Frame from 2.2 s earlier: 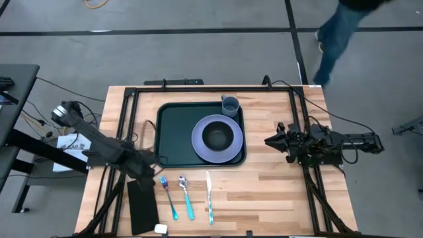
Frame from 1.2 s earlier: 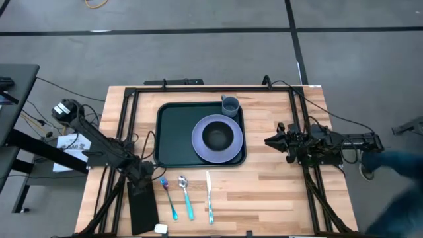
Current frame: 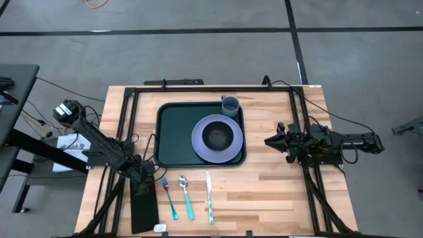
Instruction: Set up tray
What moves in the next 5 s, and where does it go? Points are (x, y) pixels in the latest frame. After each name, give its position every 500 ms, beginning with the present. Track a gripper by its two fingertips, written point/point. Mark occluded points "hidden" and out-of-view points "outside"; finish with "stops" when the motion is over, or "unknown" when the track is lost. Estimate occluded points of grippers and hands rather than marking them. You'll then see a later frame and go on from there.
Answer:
black napkin with white tag: (144, 206) (145, 202) (145, 203) (145, 204) (145, 204) (145, 203) (145, 202) (145, 199) (148, 183) (154, 166) (161, 156)
robot's left gripper: (144, 180)/(145, 182) (145, 176)/(147, 182) (142, 175)/(144, 181) (144, 173)/(146, 179) (145, 175)/(146, 182) (144, 177)/(146, 183) (146, 181)/(146, 182) (146, 177)/(146, 177) (143, 159)/(143, 159) (154, 146)/(154, 146) (167, 135)/(167, 135)

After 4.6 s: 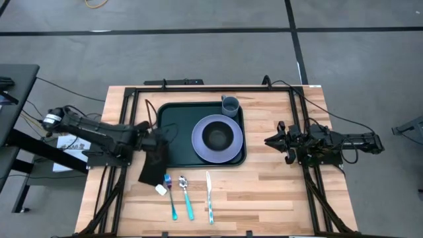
black napkin with white tag: (155, 163) (163, 154) (168, 146) (172, 140) (174, 136) stops
robot's left gripper: (158, 143)/(158, 143) (169, 135)/(169, 135) (176, 130)/(176, 130) (176, 121)/(176, 121) (176, 117)/(176, 117) (175, 115)/(176, 118) (178, 106)/(181, 110) (170, 147)/(174, 148) (172, 198)/(177, 197) (167, 195)/(172, 195) (170, 192)/(175, 192)

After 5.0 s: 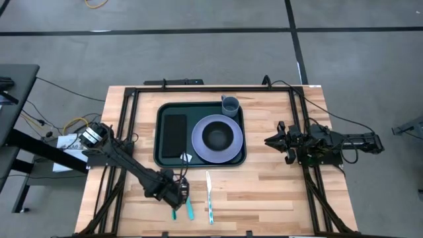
iridescent fork: (172, 196) (172, 196) (172, 196) (172, 196) (172, 196) (172, 197) (172, 197) (173, 197) (175, 191) (170, 165) (166, 139)
robot's left gripper: (170, 192)/(175, 192) (170, 192)/(175, 192) (169, 193)/(174, 193) (167, 196)/(172, 195) (170, 195)/(175, 195) (171, 198)/(175, 198) (172, 197)/(172, 197) (173, 197)/(173, 197) (177, 193)/(177, 193) (165, 167)/(165, 167) (164, 137)/(164, 137)
robot's right gripper: (265, 143)/(264, 141) (265, 143)/(264, 141) (264, 150)/(263, 148) (265, 161)/(264, 159) stops

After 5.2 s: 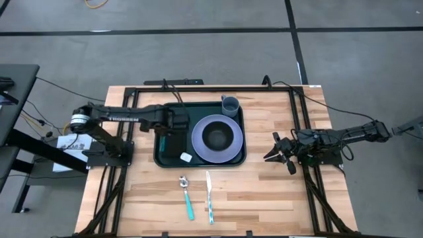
robot's left gripper: (165, 131)/(165, 131) (166, 135)/(166, 135) (168, 132)/(168, 132) (168, 134)/(168, 134) (167, 134)/(168, 134) (167, 133)/(168, 133) (169, 130)/(170, 130) (184, 132)/(185, 132) (183, 164)/(184, 164) (186, 178)/(187, 178) (185, 187)/(186, 187)

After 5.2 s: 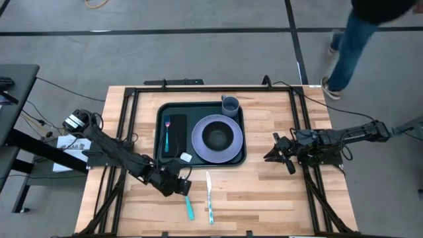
spoon with teal handle: (186, 197) (186, 197) (186, 197) (186, 197) (186, 196) (184, 196) (181, 194) (177, 176) (174, 154) (171, 133) (172, 129)
robot's left gripper: (187, 188)/(188, 188) (188, 185)/(193, 189) (183, 189)/(191, 190) (184, 198)/(193, 198) (183, 201)/(192, 200) (183, 197)/(185, 197) (184, 196)/(185, 196) (172, 150)/(173, 150) (170, 139)/(172, 139) (172, 131)/(173, 131) (172, 131)/(173, 131)

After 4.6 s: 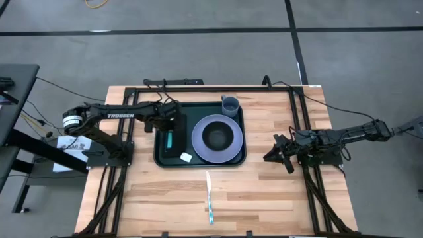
robot's left gripper: (170, 131)/(172, 131) (172, 132)/(173, 132) (171, 134)/(175, 134) (172, 129)/(177, 130) (178, 130)/(183, 131) (204, 173)/(209, 173) (214, 202)/(218, 202) (208, 202)/(212, 202) (208, 198)/(212, 198) stops

